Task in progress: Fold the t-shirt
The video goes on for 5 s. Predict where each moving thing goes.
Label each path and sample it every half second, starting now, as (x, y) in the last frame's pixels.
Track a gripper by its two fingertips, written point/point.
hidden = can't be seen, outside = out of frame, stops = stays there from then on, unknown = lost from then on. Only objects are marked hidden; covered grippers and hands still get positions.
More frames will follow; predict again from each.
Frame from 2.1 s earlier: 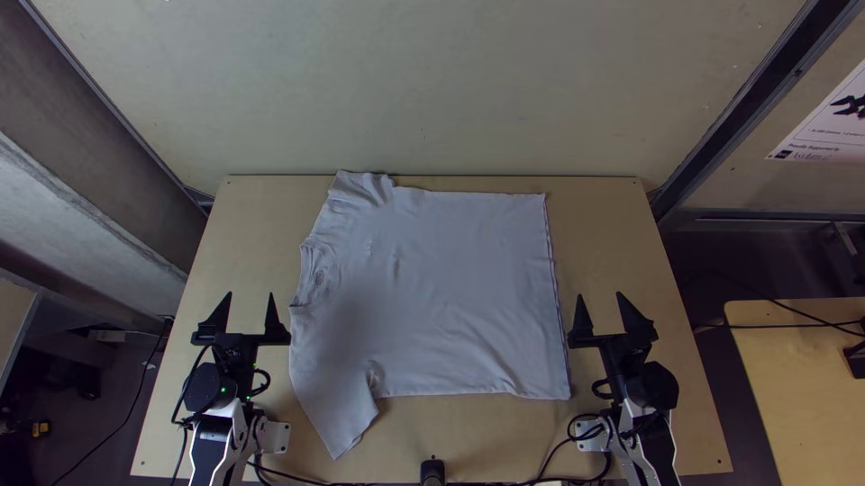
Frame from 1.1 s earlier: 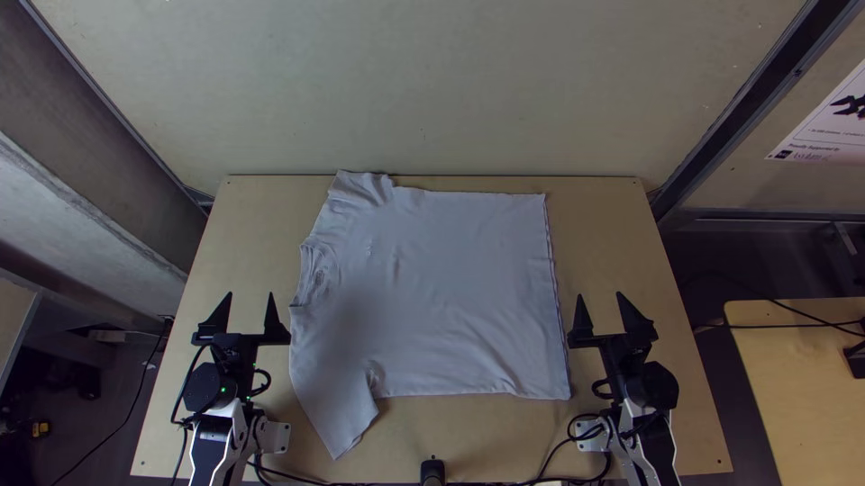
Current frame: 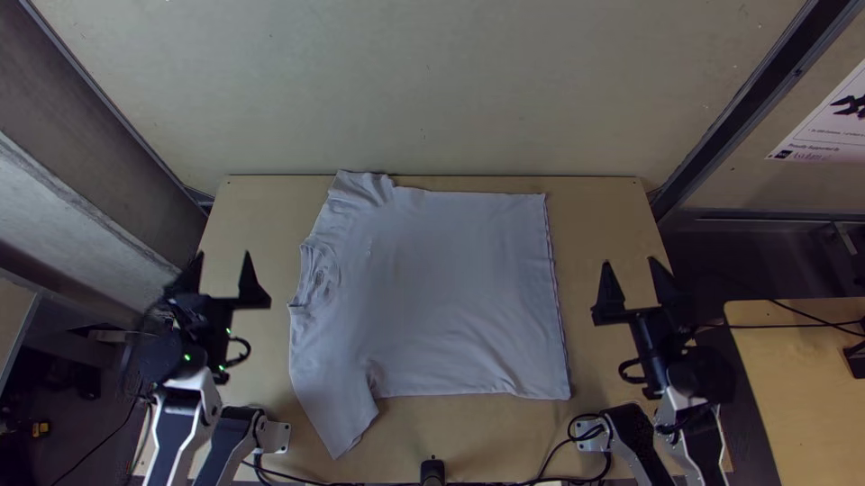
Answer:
robot's left gripper: (207, 248)/(258, 249) (206, 161)/(259, 164) (243, 139)/(287, 139) (279, 148)/(315, 145) (303, 174)/(334, 171) (312, 182)/(343, 180) (317, 186)/(346, 184) (320, 185)/(349, 183) (319, 183)/(349, 182) (317, 175)/(348, 173) (324, 153)/(324, 153)
robot's right gripper: (602, 258)/(650, 254) (596, 179)/(647, 176) (567, 149)/(612, 148) (553, 153)/(591, 158) (542, 169)/(575, 178) (541, 178)/(573, 187) (539, 176)/(570, 186) (532, 182)/(561, 192) (526, 188)/(554, 198) (525, 190)/(553, 199) (528, 182)/(556, 190)

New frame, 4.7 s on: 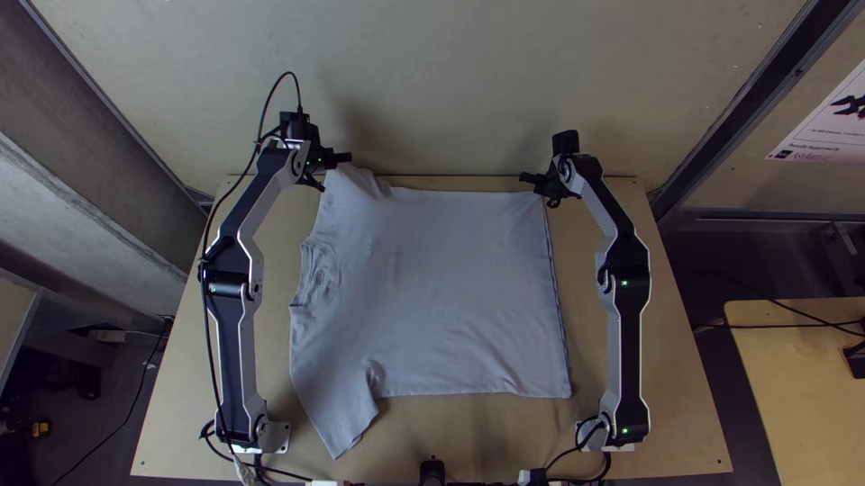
light grey t-shirt: (422, 297) (423, 295) (423, 299) (423, 305) (423, 310) stops
robot's left gripper: (313, 157)/(345, 155) (321, 161)/(326, 161) (318, 181)/(318, 181) (314, 200)/(314, 200) (309, 218)/(309, 218) (306, 244)/(306, 244) (291, 273)/(323, 271) (283, 279)/(316, 275) (289, 294)/(325, 298) (285, 362)/(321, 379) (284, 394)/(321, 407)
robot's right gripper: (526, 186)/(555, 194) (529, 180)/(558, 188) (534, 182)/(565, 189) (537, 199)/(570, 205) (537, 217)/(570, 222) (538, 231)/(572, 236) (536, 254)/(570, 257) (543, 253)/(578, 257) (569, 262)/(609, 267) (572, 294)/(614, 296) (564, 315)/(605, 316)

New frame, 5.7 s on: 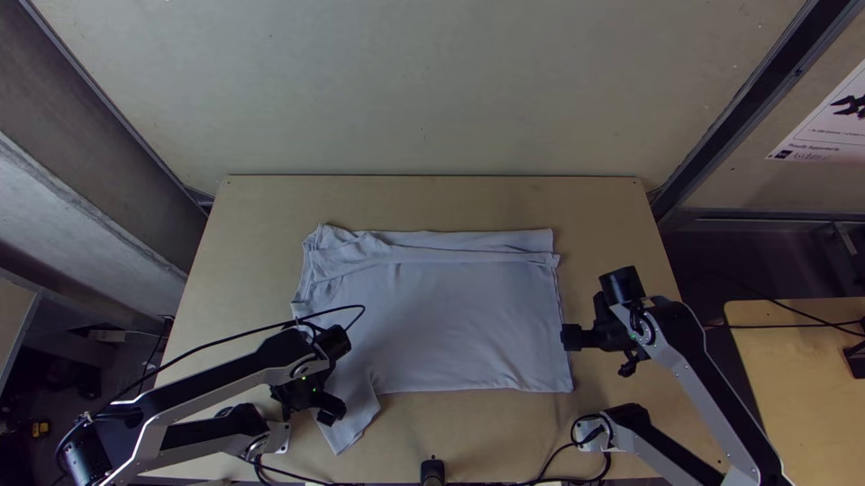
light grey t-shirt: (423, 317) (423, 317) (423, 317) (423, 317) (423, 316) (425, 312) (426, 301) (425, 283) (425, 272) (426, 267) (426, 265)
robot's left gripper: (294, 406)/(329, 423) (303, 401)/(337, 420) (309, 394)/(343, 412) (309, 393)/(343, 410) (308, 386)/(343, 402) (306, 359)/(306, 359) (288, 336)/(288, 336) (282, 303)/(282, 303) (275, 260)/(306, 265) (299, 236)/(299, 236) (309, 234)/(314, 235)
robot's right gripper: (564, 340)/(603, 339) (566, 361)/(606, 358) (563, 381)/(601, 377) (551, 396)/(588, 388) (539, 383)/(574, 374) (545, 370)/(582, 364) (547, 338)/(585, 335) (547, 299)/(585, 298) (548, 264)/(585, 264) (540, 247)/(575, 246) (533, 242)/(566, 240)

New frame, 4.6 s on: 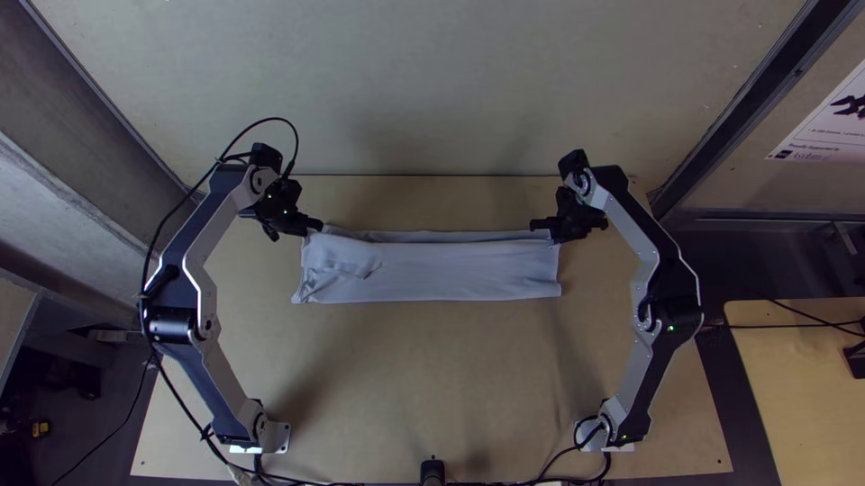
light grey t-shirt: (426, 266) (426, 265) (426, 265) (426, 265) (426, 265) (426, 265) (431, 264) (438, 263) (407, 264) (335, 266) (312, 264)
robot's left gripper: (301, 235)/(301, 235) (298, 233)/(328, 238) (286, 226)/(317, 227) (268, 251)/(294, 242) (272, 269)/(290, 255) (290, 277)/(307, 263) (330, 270)/(350, 260) (346, 267)/(372, 260) (319, 266)/(347, 261) (219, 261)/(252, 256) (173, 236)/(212, 243)
robot's right gripper: (539, 243)/(574, 241) (533, 240)/(566, 238) (549, 222)/(584, 222) (584, 198)/(626, 203) (603, 209)/(646, 218) (609, 214)/(652, 227) (607, 215)/(650, 229) (604, 228)/(646, 242) (588, 234)/(628, 248) (580, 226)/(619, 241) (580, 224)/(618, 238)

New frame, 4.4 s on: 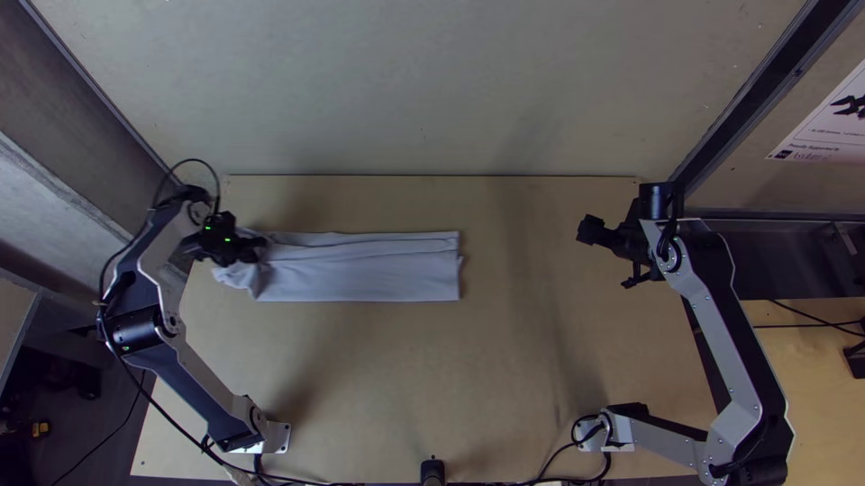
light grey t-shirt: (339, 266) (316, 264) (293, 262) (319, 267) (335, 269) stops
robot's left gripper: (236, 264)/(268, 258) (178, 244)/(217, 248) (183, 206)/(224, 225) (240, 211)/(275, 237) (299, 232)/(327, 260) (341, 250)/(366, 277) (414, 249)/(448, 260) (380, 229)/(414, 242) (251, 161)/(298, 171) (133, 165)/(199, 169) (153, 249)/(215, 248)
robot's right gripper: (580, 228)/(619, 242) (580, 224)/(618, 238) (582, 224)/(621, 239) (591, 223)/(629, 239) (593, 226)/(631, 243) (589, 241)/(626, 258) (585, 256)/(622, 270) (605, 210)/(645, 224) (648, 137)/(701, 146) (698, 171)/(766, 175) (663, 275)/(726, 276)

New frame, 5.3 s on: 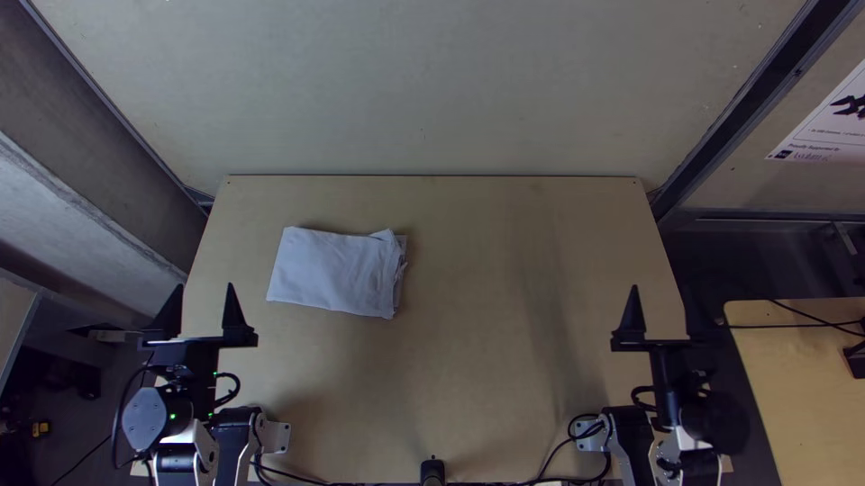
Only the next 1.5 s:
robot's left gripper: (184, 277)/(239, 276) (224, 293)/(269, 293) (229, 300)/(273, 301) (229, 300)/(273, 301)
robot's right gripper: (631, 283)/(686, 282) (594, 292)/(636, 294) (591, 296)/(629, 301) (591, 296)/(629, 301)

